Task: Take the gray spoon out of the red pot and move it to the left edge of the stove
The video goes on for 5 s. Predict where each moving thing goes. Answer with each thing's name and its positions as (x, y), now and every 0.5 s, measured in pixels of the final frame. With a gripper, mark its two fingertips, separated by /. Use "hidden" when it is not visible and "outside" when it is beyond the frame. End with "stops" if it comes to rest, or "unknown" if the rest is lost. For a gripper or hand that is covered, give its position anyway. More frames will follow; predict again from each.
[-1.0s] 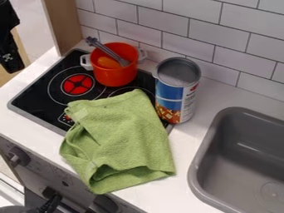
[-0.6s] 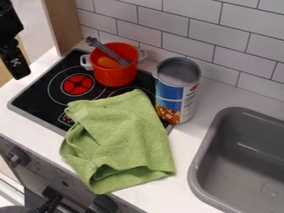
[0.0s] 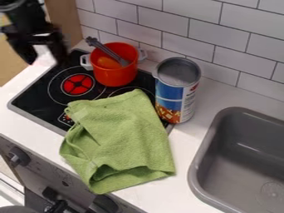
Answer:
gray spoon: (109, 52) (109, 52) (109, 52) (109, 52) (109, 52) (111, 52) (113, 50) (114, 47) (118, 49) (118, 44) (112, 43)
orange toy food: (109, 63) (109, 63) (109, 63) (109, 63) (109, 63) (110, 63) (111, 63) (115, 60) (117, 62) (120, 62) (122, 61)
black robot gripper: (31, 63)/(64, 65) (69, 56)/(103, 48) (82, 54)/(114, 42) (96, 53)/(126, 39) (98, 56)/(126, 40) (100, 60)/(127, 45) (102, 64)/(130, 49) (112, 61)/(126, 54) (117, 61)/(126, 58) (116, 52)/(124, 49) (110, 49)/(118, 46)

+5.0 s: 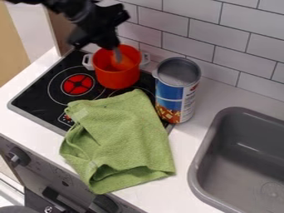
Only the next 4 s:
gray spoon: (112, 43) (67, 43) (23, 56) (2, 70) (9, 78) (24, 81) (36, 78) (34, 76) (31, 77)
black robot gripper: (110, 49)/(118, 46) (66, 48)/(73, 46) (23, 60)/(30, 59) (0, 76)/(7, 74) (5, 84)/(13, 82) (20, 86)/(28, 85) (32, 83)/(41, 82) (30, 81)/(38, 80) (24, 80)/(39, 78)

